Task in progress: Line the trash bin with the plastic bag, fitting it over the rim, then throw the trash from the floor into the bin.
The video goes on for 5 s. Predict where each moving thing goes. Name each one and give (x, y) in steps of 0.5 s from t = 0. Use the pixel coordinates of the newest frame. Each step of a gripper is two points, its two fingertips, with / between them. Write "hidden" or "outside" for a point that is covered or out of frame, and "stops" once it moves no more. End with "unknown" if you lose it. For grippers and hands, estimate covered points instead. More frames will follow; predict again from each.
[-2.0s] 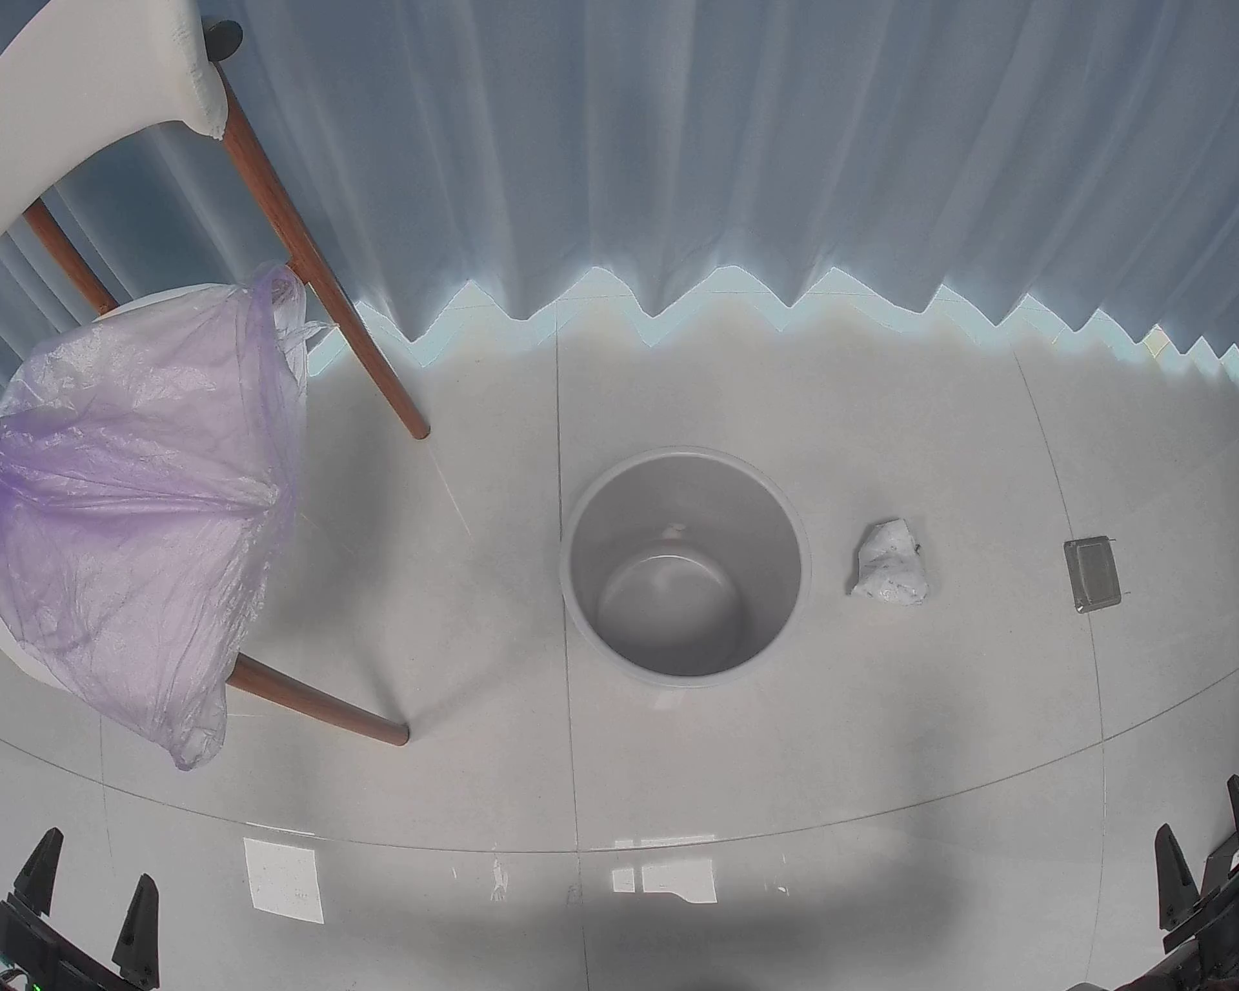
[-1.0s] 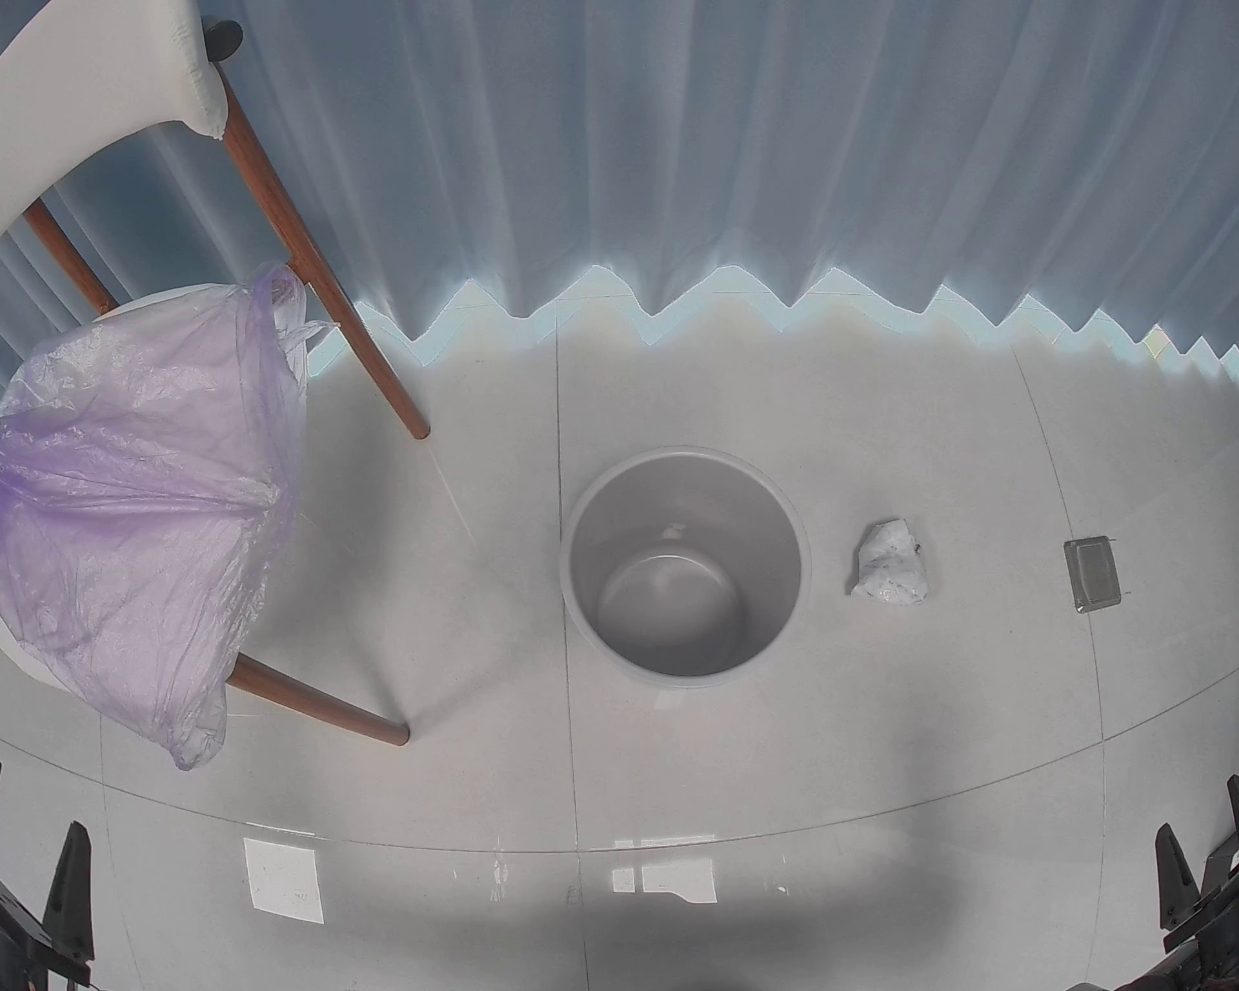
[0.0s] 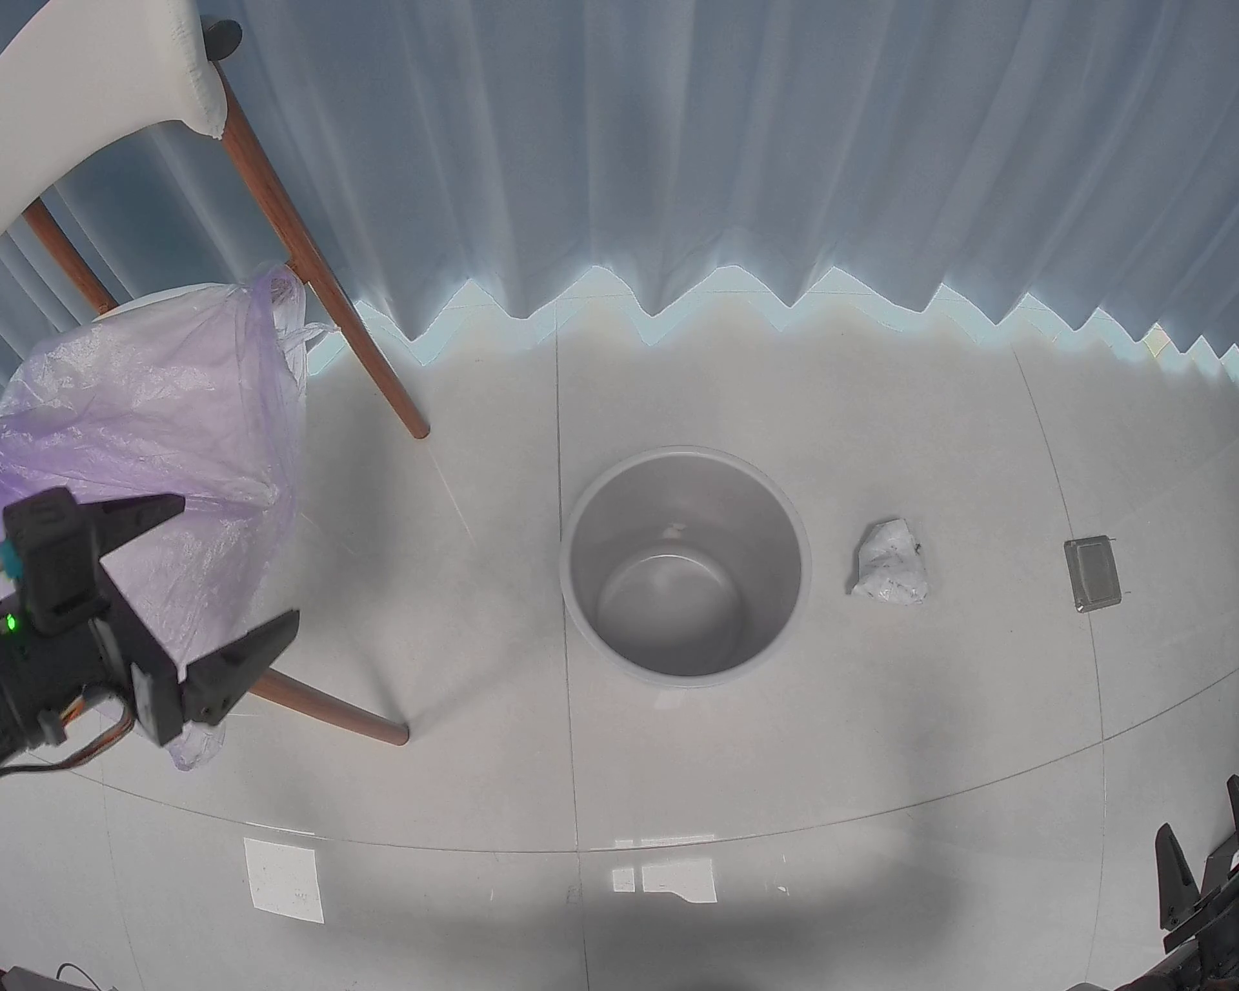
purple plastic bag: (151, 499) (151, 499) (151, 499) (149, 498) (147, 497) (176, 474) (205, 451) (325, 430) (546, 480) (697, 499) (745, 526)
robot's left gripper: (182, 503)/(289, 616) (238, 468)/(356, 558) (248, 428)/(352, 504) (228, 420)/(329, 487) (263, 443)/(268, 446) (277, 448)/(283, 451) (266, 361)/(271, 358) (435, 285)/(438, 280) (767, 268)/(774, 262) (843, 317)/(851, 313) (802, 366)/(809, 363)

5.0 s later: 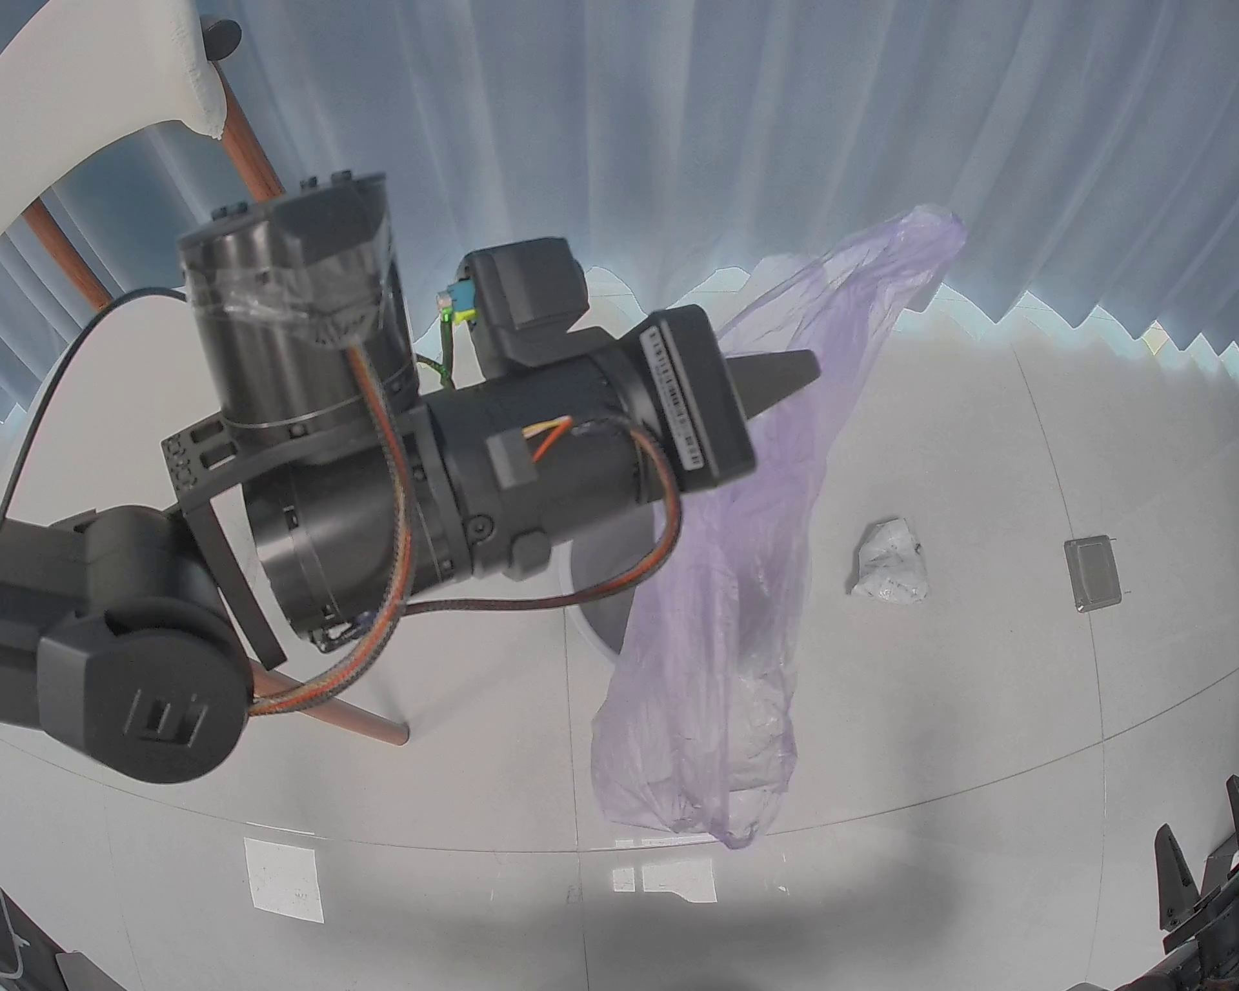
purple plastic bag: (745, 526) (710, 556) (705, 576) (697, 585) (678, 604) (673, 622) (670, 631) (670, 632) (671, 633) (678, 638) (693, 657)
robot's left gripper: (802, 366)/(809, 363) (708, 399)/(714, 397) (734, 410)/(740, 408) (726, 447)/(732, 446) (708, 483)/(715, 482) (707, 510)/(713, 510) (706, 537)/(712, 538) (707, 544)/(713, 545) (701, 539)/(707, 540) (620, 542)/(747, 558) (556, 623)/(675, 648)
robot's right gripper: (1165, 831)/(1229, 786) (1165, 831)/(1229, 786) (1165, 831)/(1229, 786) (1165, 831)/(1229, 786) (1217, 760)/outside (1147, 510)/(1167, 564) (869, 399)/(939, 485) (791, 443)/(871, 517) (816, 482)/(820, 486) (828, 472)/(832, 476) (840, 463)/(844, 467)

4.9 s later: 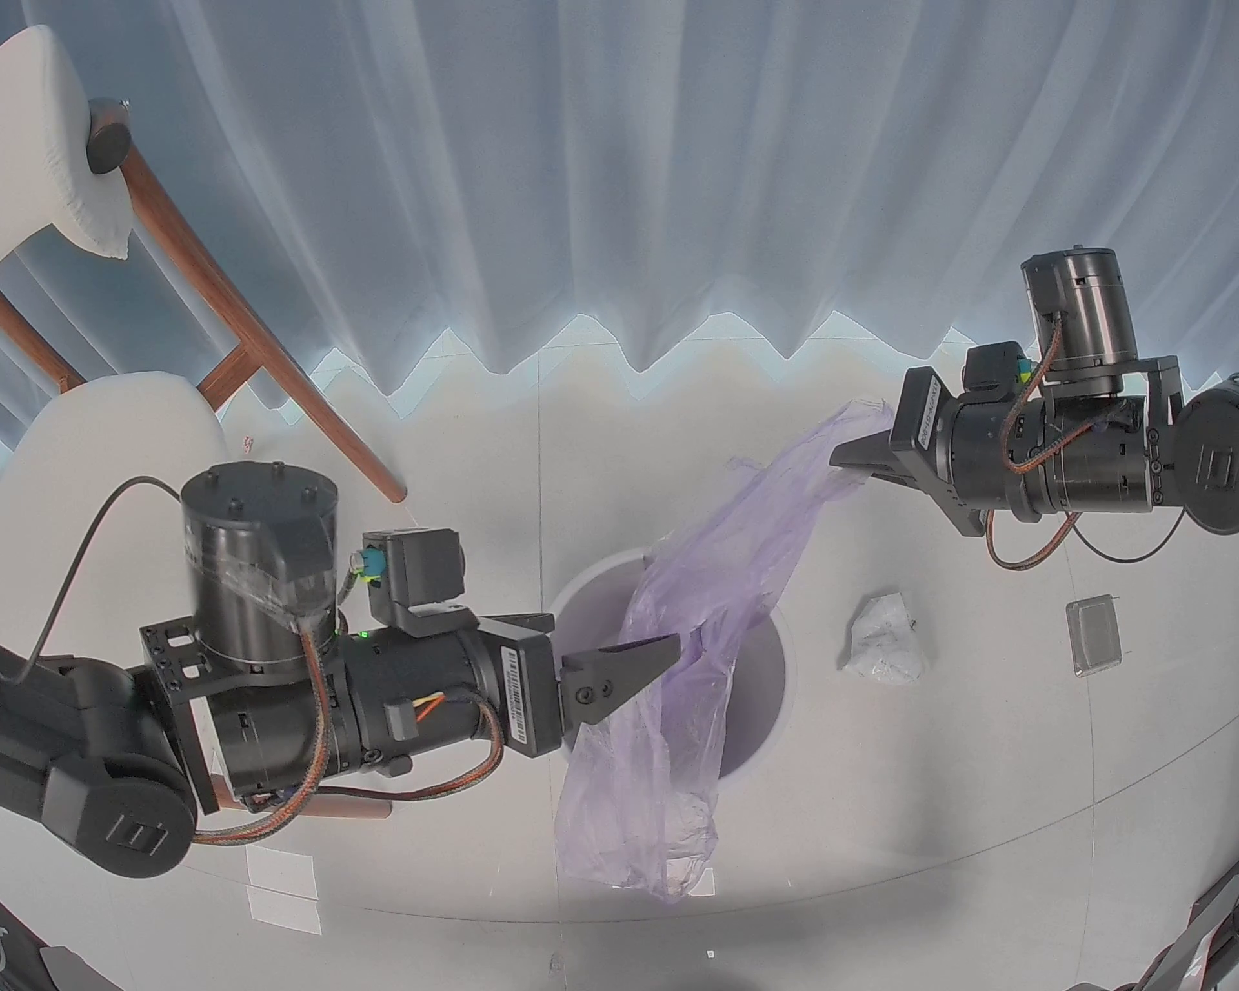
purple plastic bag: (693, 658) (688, 643) (668, 591) (670, 572) (672, 579) (672, 584) (667, 588) (688, 604) (723, 634) (696, 627) (682, 628)
robot's left gripper: (554, 620)/(674, 645) (604, 639)/(624, 643) (553, 520)/(558, 519) (582, 446)/(587, 444) (584, 445)/(589, 442) (584, 447)/(589, 445) (583, 449)/(588, 446) (570, 490)/(575, 488) (536, 644)/(542, 643) (530, 587)/(535, 585) (489, 640)/(493, 639)
robot's right gripper: (839, 464)/(843, 468) (842, 453)/(846, 458) (889, 445)/(892, 449) (884, 438)/(908, 467) (865, 462)/(939, 583) (738, 489)/(829, 614) (728, 530)/(781, 596) (834, 653)/(839, 655) (855, 527)/(859, 529) (756, 516)/(760, 518) (857, 602)/(861, 603)

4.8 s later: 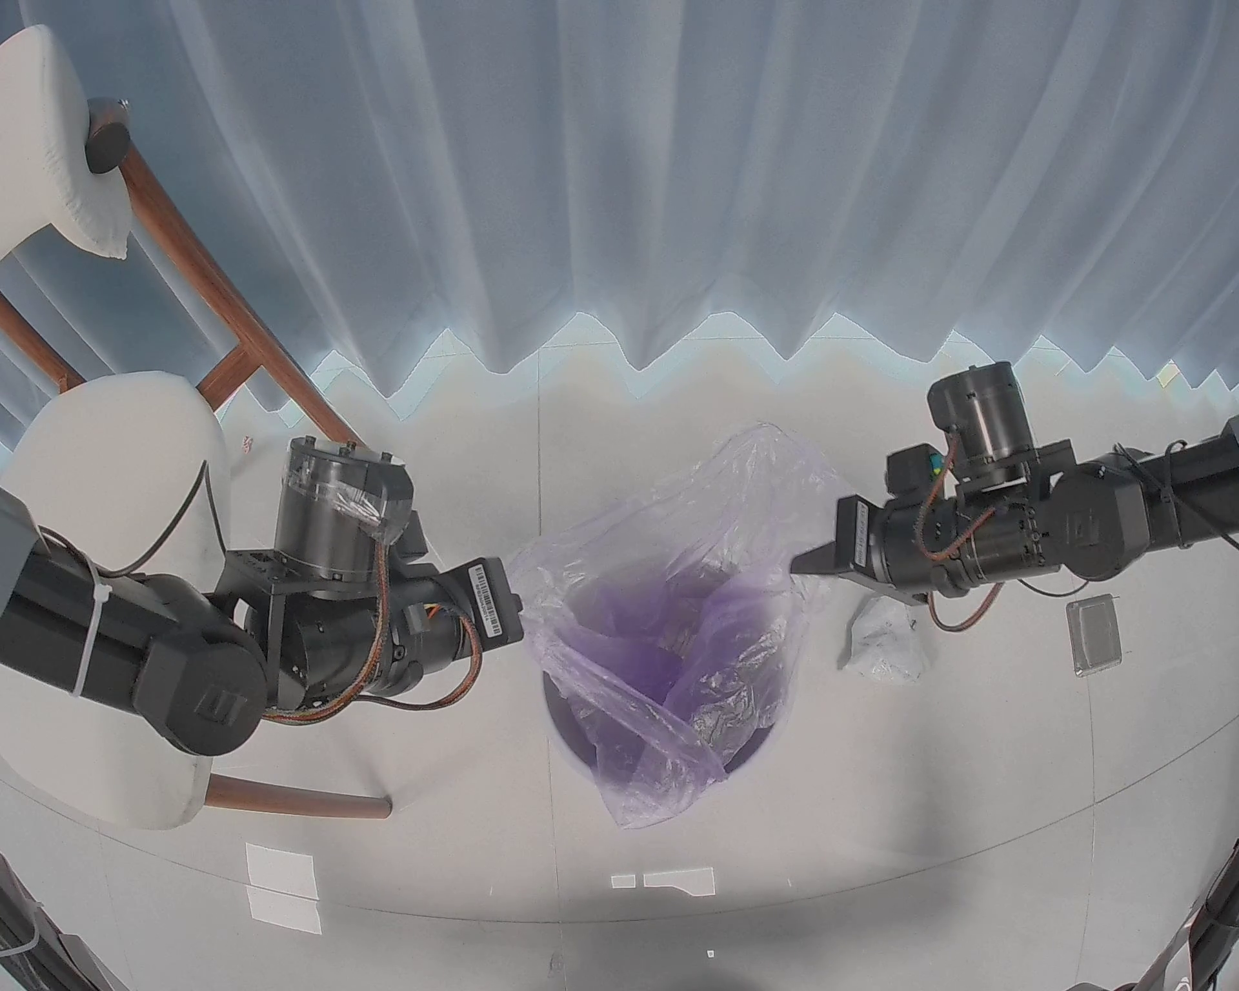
purple plastic bag: (679, 623) (686, 634) (689, 637) (684, 616) (682, 593) (679, 596) (676, 606) (672, 615) (667, 622) stops
robot's left gripper: (514, 606)/(519, 604) (477, 661)/(482, 661) (473, 624)/(478, 623) (485, 574)/(490, 573) (471, 591)/(475, 589) (470, 638)/(474, 637) (461, 675)/(465, 674) (417, 688)/(506, 667) (409, 697)/(500, 676) (397, 698)/(489, 677) (388, 703)/(481, 682)
robot's right gripper: (799, 572)/(804, 573) (885, 634)/(889, 635) (882, 600)/(886, 601) (862, 531)/(865, 533) (839, 507)/(843, 510) (819, 570)/(823, 572) (835, 612)/(839, 614) (817, 544)/(881, 607) (749, 548)/(811, 644) (756, 562)/(815, 649) (763, 613)/(767, 619)

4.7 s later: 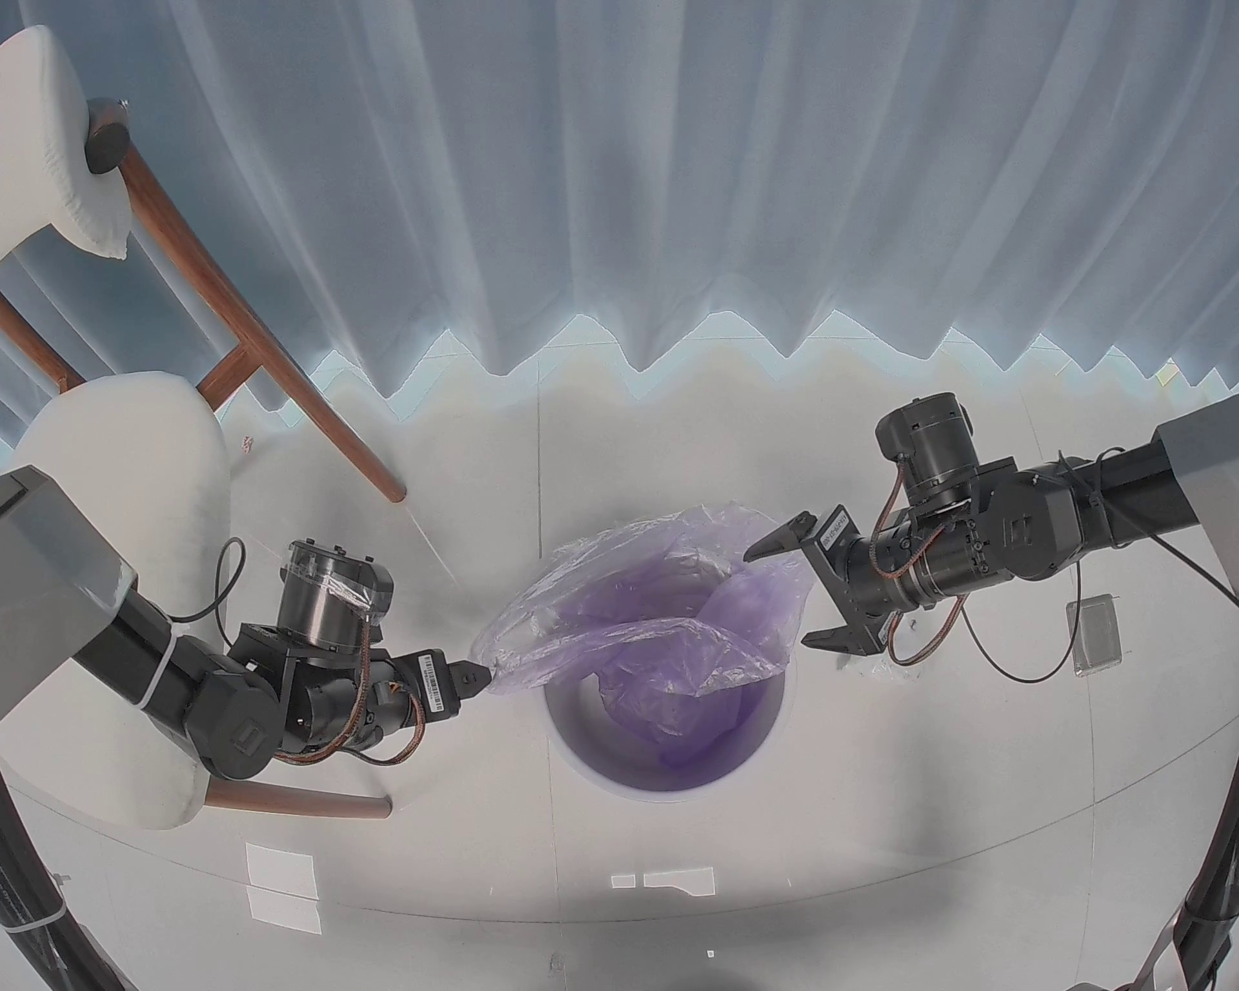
purple plastic bag: (660, 625) (663, 624) (666, 622) (668, 628) (669, 662) (667, 707) (661, 718) (665, 713) (677, 704) (675, 698) (664, 695)
robot's left gripper: (394, 698)/(486, 676) (390, 687)/(481, 661) (473, 689)/(551, 615) (555, 686)/(628, 606) (560, 723)/(564, 720) (524, 818)/(529, 816) (521, 823)/(525, 822) (523, 811)/(527, 811) (478, 815)/(576, 808) (475, 800)/(578, 791) (473, 760)/(585, 767)
robot's right gripper: (751, 564)/(806, 644) (759, 620)/(763, 625) (754, 641)/(758, 646) (755, 640)/(759, 644) (781, 717)/(786, 721) (777, 804)/(782, 806) (774, 810)/(779, 811) (777, 790)/(782, 791) (769, 773)/(857, 796) (834, 688)/(907, 724) (809, 700)/(881, 740)

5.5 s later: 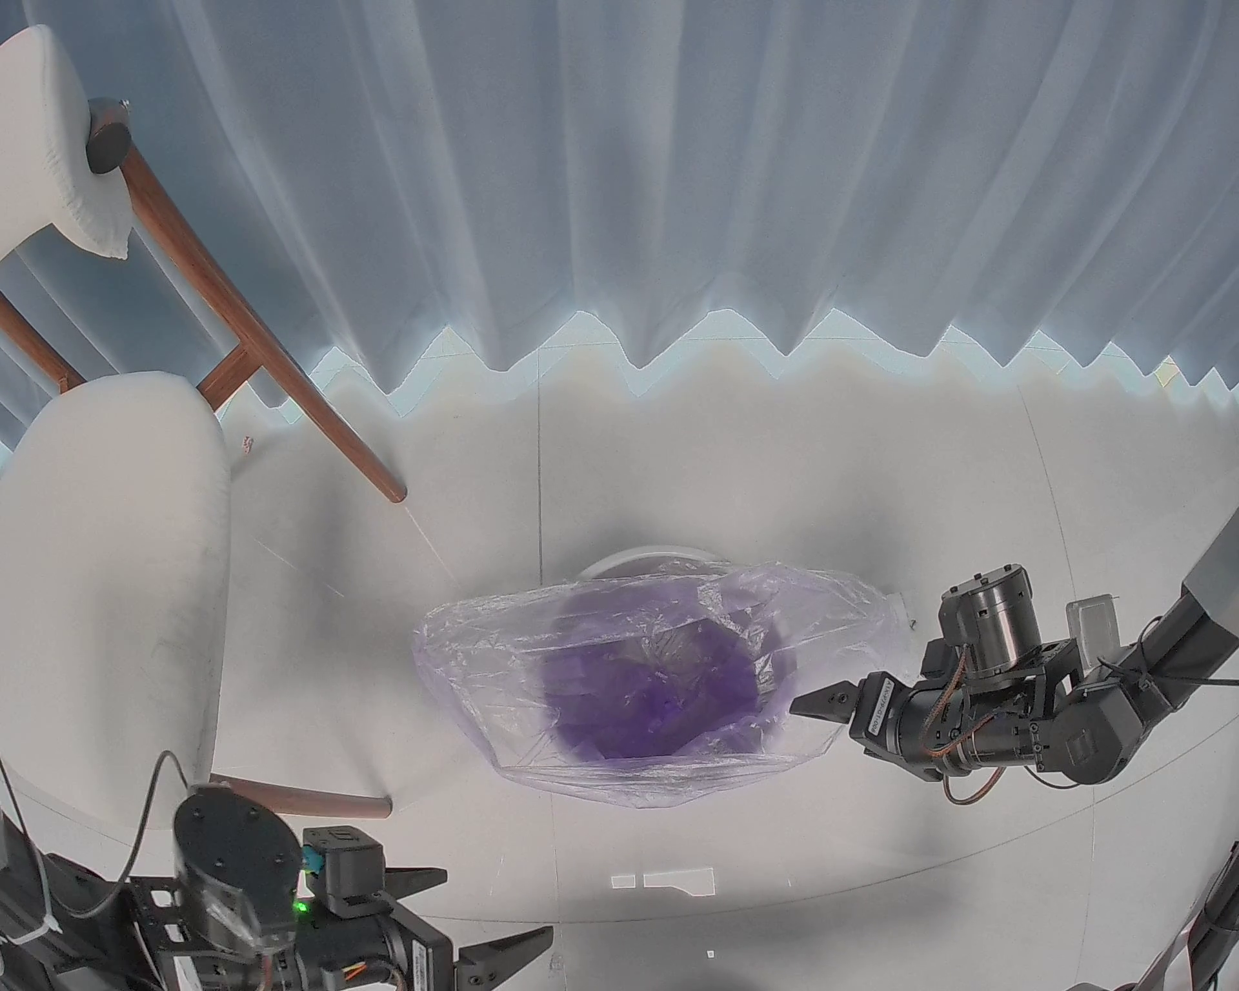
purple plastic bag: (658, 679) (658, 679) (676, 689) (683, 696) (674, 699) (669, 701) (670, 707) (645, 733) (643, 726) (652, 718) (658, 710)
robot's left gripper: (447, 877)/(548, 932) (487, 764)/(588, 806) (544, 677)/(647, 713) (554, 597)/(656, 653) (503, 713)/(605, 744) (473, 775)/(573, 732) (532, 762)/(560, 746) (510, 829)/(515, 828) (521, 804)/(526, 803) (534, 780)/(539, 779) (533, 763)/(538, 762)
robot's right gripper: (798, 713)/(870, 753) (808, 739)/(828, 749) (810, 832)/(814, 833) (796, 817)/(801, 817) (772, 817)/(777, 817) (772, 824)/(776, 824) (774, 820)/(779, 820) (766, 843)/(771, 843) (777, 821)/(782, 821) (781, 814)/(845, 819) (777, 796)/(854, 742)

